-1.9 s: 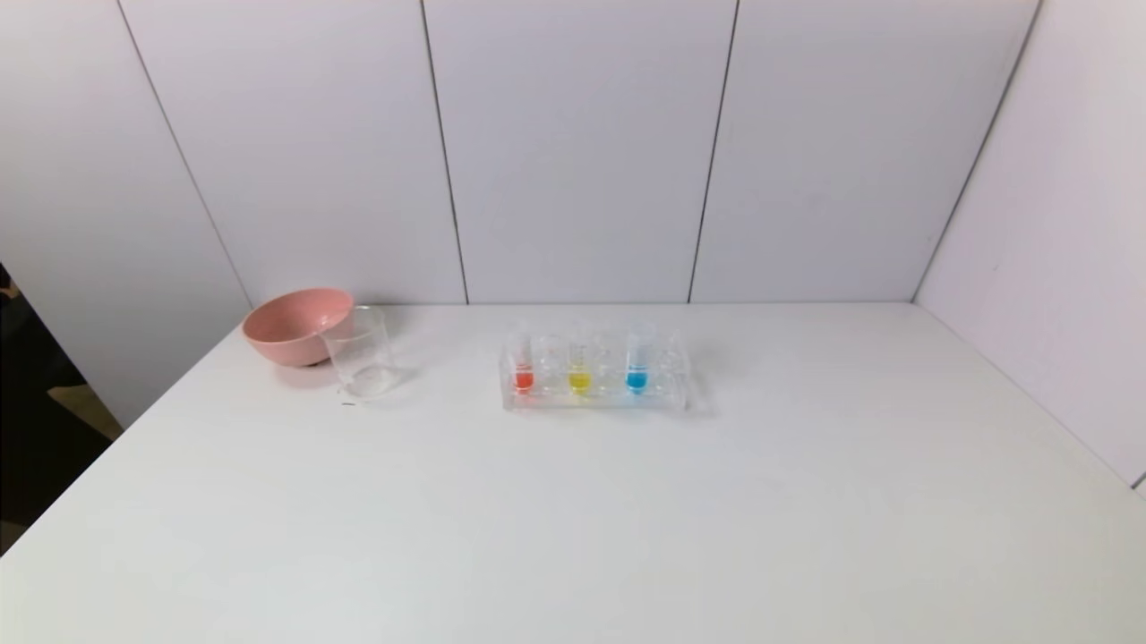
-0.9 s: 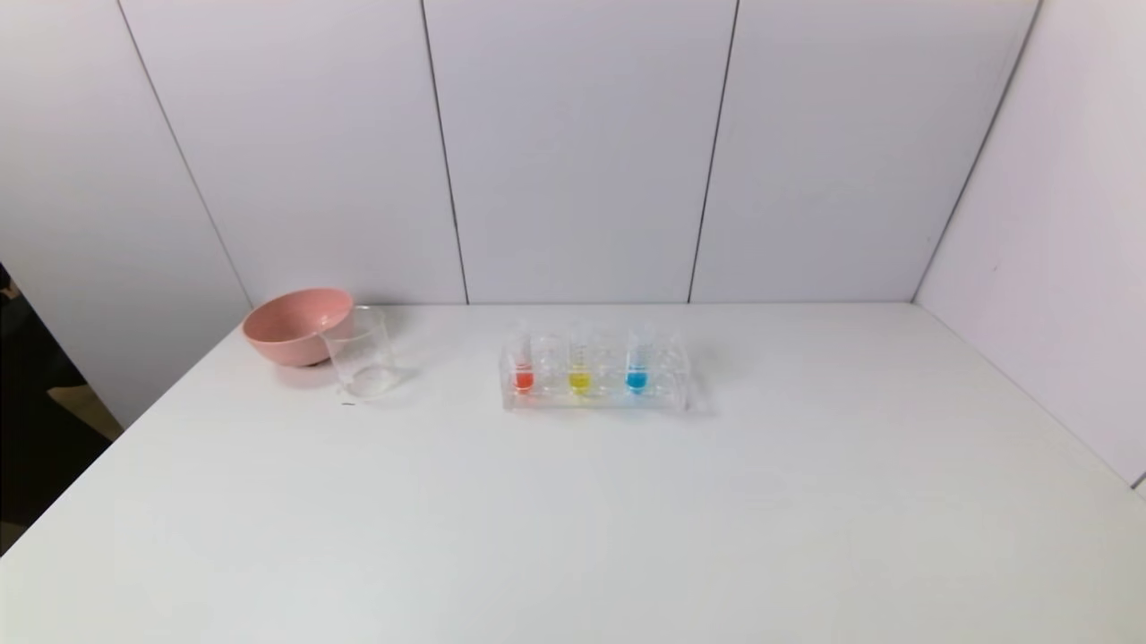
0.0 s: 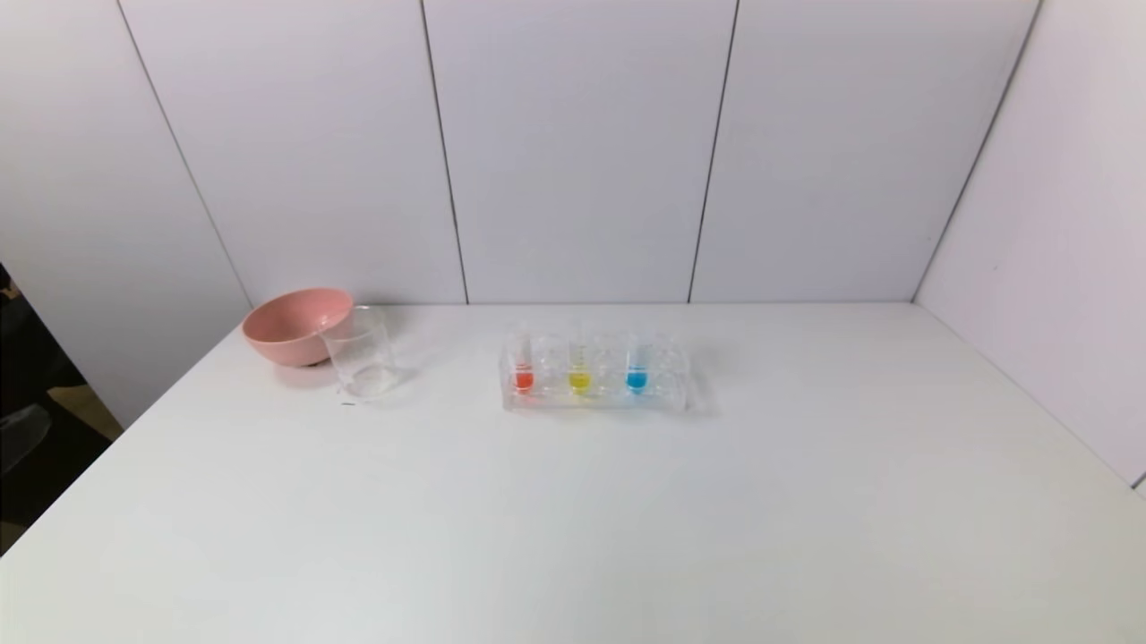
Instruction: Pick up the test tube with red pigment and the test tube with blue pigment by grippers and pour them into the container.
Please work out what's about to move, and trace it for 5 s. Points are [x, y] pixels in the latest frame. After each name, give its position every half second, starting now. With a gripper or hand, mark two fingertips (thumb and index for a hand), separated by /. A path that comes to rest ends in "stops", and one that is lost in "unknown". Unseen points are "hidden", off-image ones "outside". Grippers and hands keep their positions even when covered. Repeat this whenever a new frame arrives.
robot's left gripper: outside/[47, 398] [126, 269]/[218, 281] [260, 245]/[334, 251] [347, 252]/[406, 261] [418, 252]/[456, 274] [461, 279]/[472, 318] [490, 294]/[502, 332] [505, 308]/[516, 345] [515, 319]/[528, 354] [523, 325]/[536, 360] [528, 334]/[535, 352]

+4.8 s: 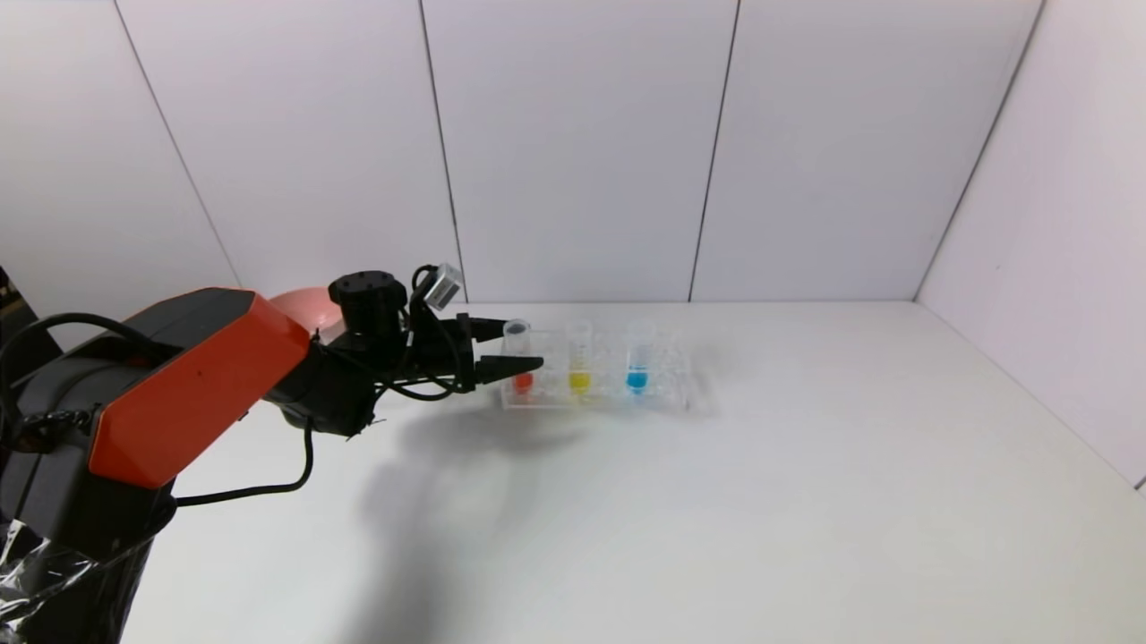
test tube with red pigment: [521, 358] [521, 356] [519, 351] [514, 331] [496, 286] [444, 251] [387, 228] [330, 213] [274, 213] [239, 214] [232, 220]
robot's left gripper: [525, 329]/[536, 358] [531, 339]/[534, 347] [531, 336]/[535, 344] [524, 309]/[528, 316] [502, 264]/[510, 269] [445, 227]/[459, 229] [389, 204]/[407, 205] [315, 182]/[334, 182] [257, 183]/[277, 182] [224, 193]/[244, 192] [225, 199]/[244, 198]

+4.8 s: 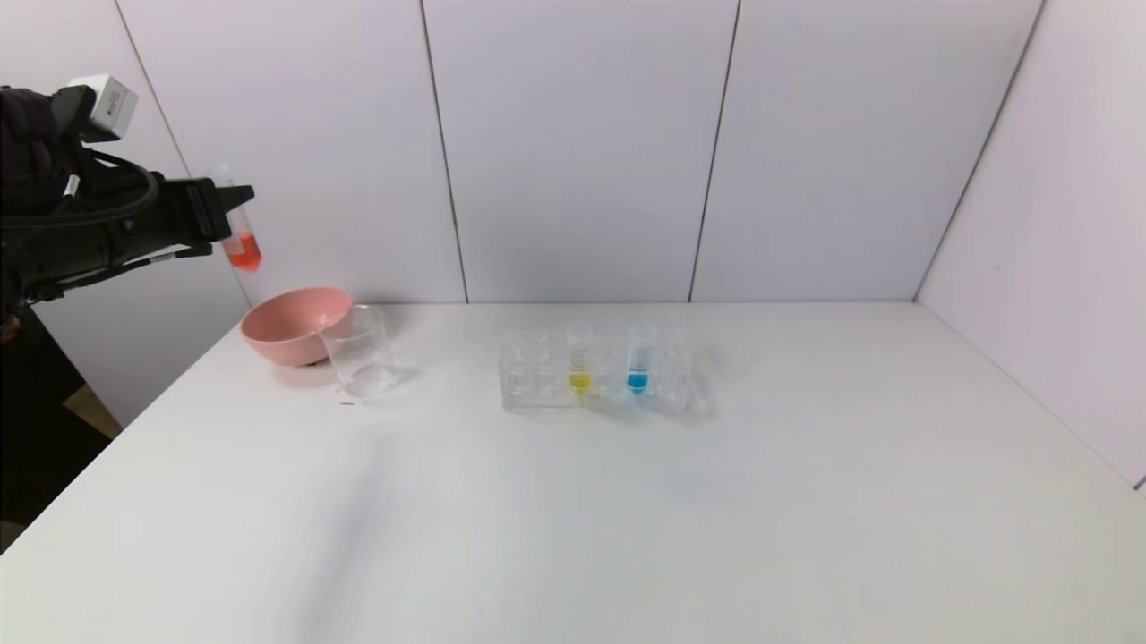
test tube with red pigment: [233, 216] [232, 226] [230, 235] [228, 241] [226, 255] [210, 269] [210, 277] [228, 278] [238, 282] stops
bystander's hand: [11, 322]/[16, 329] [25, 323]/[26, 335] [39, 325]/[41, 341] [68, 320]/[78, 330] [77, 339]/[97, 341] [70, 335]/[92, 338] [24, 312]/[35, 317] [18, 303]/[39, 295] [16, 293]/[33, 289] [18, 288]/[31, 290] [42, 292]/[57, 301]
robot's left gripper: [224, 194]/[243, 193] [222, 205]/[241, 204] [222, 214]/[241, 214] [221, 217]/[240, 217] [227, 229]/[245, 230] [214, 248]/[232, 255] [220, 256]/[235, 267] [244, 259]/[256, 272] [258, 272]/[265, 287] stops

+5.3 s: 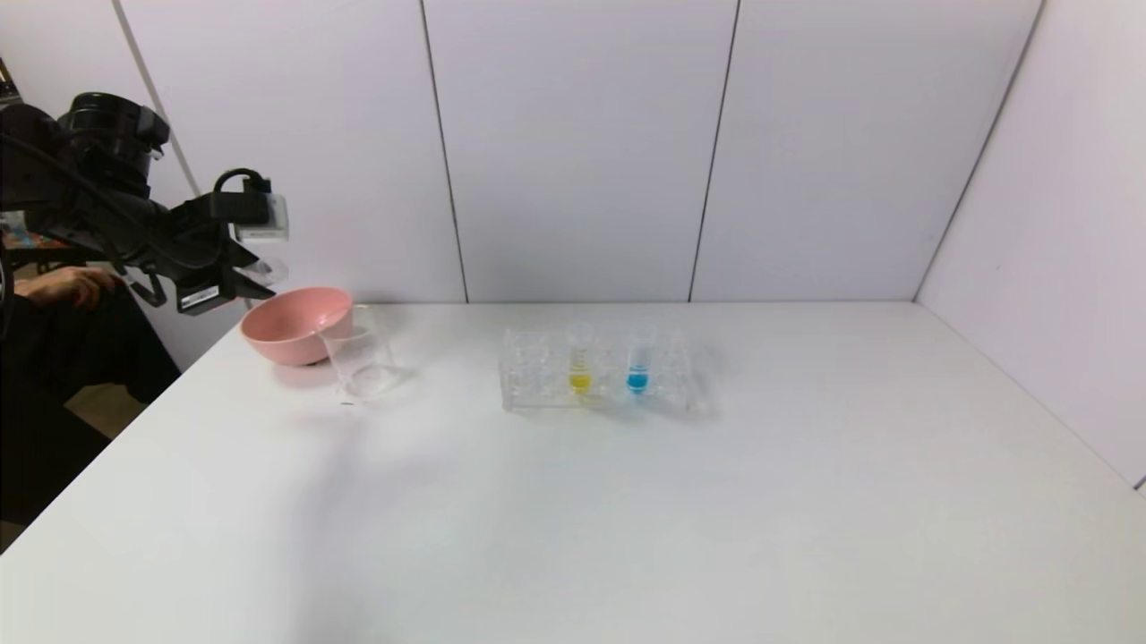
test tube with red pigment: [244, 283] [247, 283] [251, 284] [260, 291] [265, 295] [269, 299] stops
bystander's hand: [75, 293]/[97, 299] [48, 349]/[63, 358] outside [23, 363]/[38, 379] [27, 364]/[38, 376] [30, 365]/[43, 377] [30, 365]/[43, 377] [30, 365]/[43, 377] [27, 346]/[38, 359] [21, 308]/[29, 322] outside
robot's left gripper: [265, 273]/[267, 290] [269, 275]/[272, 292] [272, 278]/[275, 295] [278, 283]/[280, 300] [287, 286]/[289, 303] [290, 288]/[292, 305] [295, 293]/[297, 309] [302, 297]/[303, 314] [301, 298]/[302, 315] stops

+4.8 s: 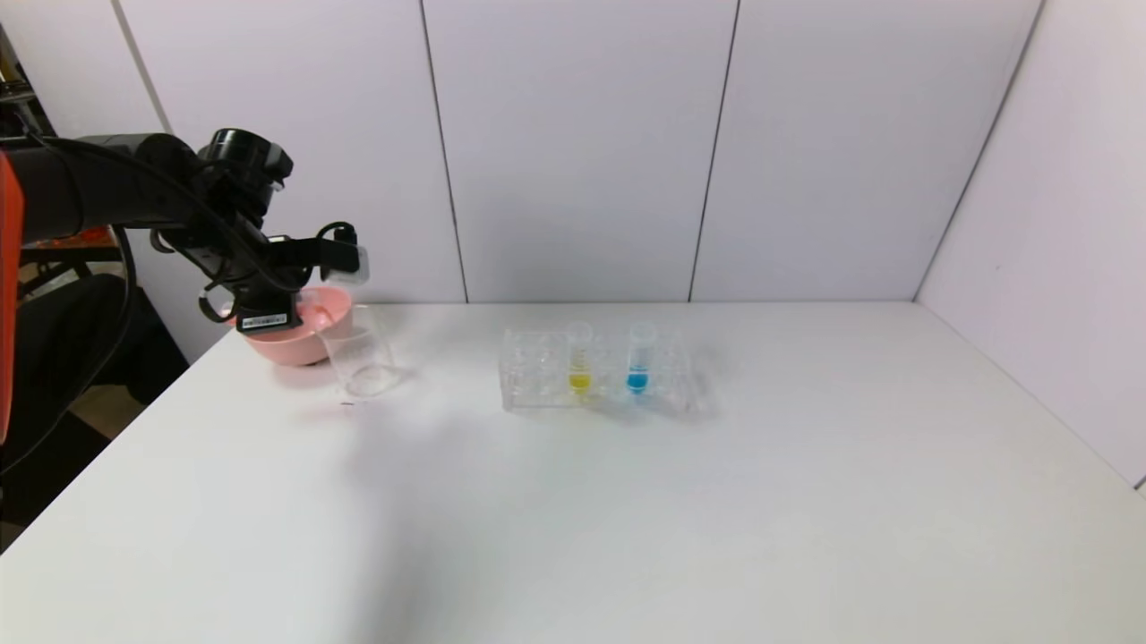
test tube with red pigment: [269, 306] [267, 304] [267, 304] [268, 304] [269, 304] [269, 303] [267, 302] [270, 294] [275, 281] [282, 248] [272, 222]
robot's left gripper: [294, 301]/[295, 317] [294, 302]/[295, 318] [294, 301]/[294, 318] [295, 300]/[295, 317] [295, 300]/[295, 317] [293, 299]/[293, 316] [292, 300]/[291, 317] [292, 299]/[291, 316] [297, 277]/[300, 294] [298, 220]/[314, 232] [275, 198]/[296, 202]

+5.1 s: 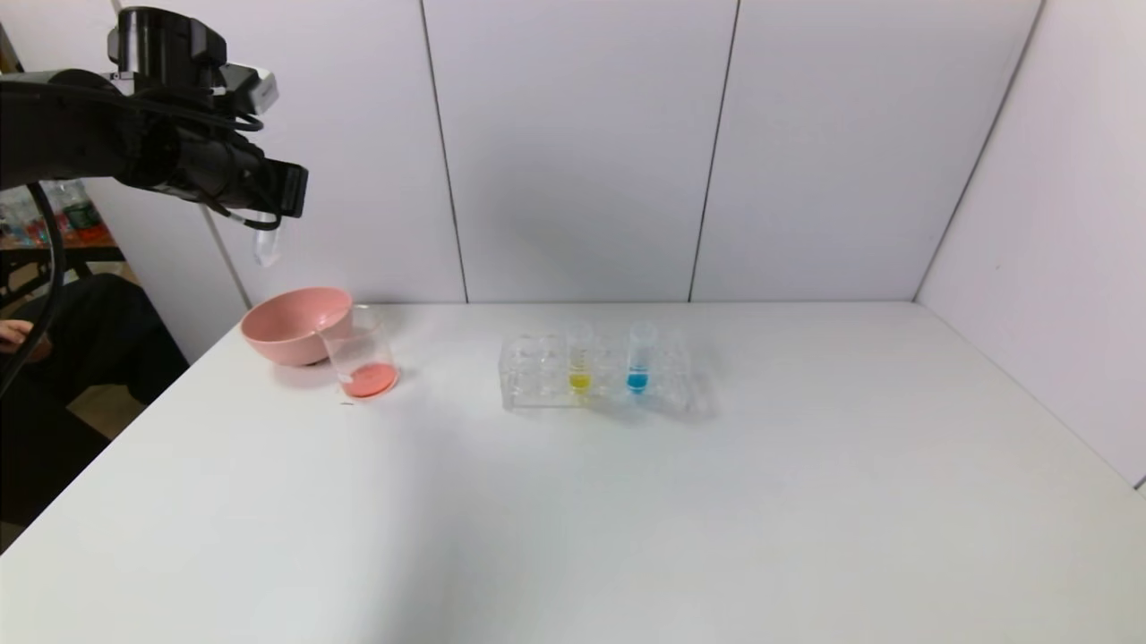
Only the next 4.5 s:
test tube with red pigment: [270, 218] [240, 212] [238, 243] [275, 262] [283, 282] [295, 300] [317, 326] stops
robot's left gripper: [273, 193]/[294, 196] [239, 183]/[260, 185] [236, 220]/[256, 220] [273, 239]/[290, 239] [280, 264]/[297, 264] [274, 266]/[308, 266] [254, 257]/[323, 257] [242, 236]/[316, 237] [237, 231]/[320, 232] [233, 247]/[328, 250]

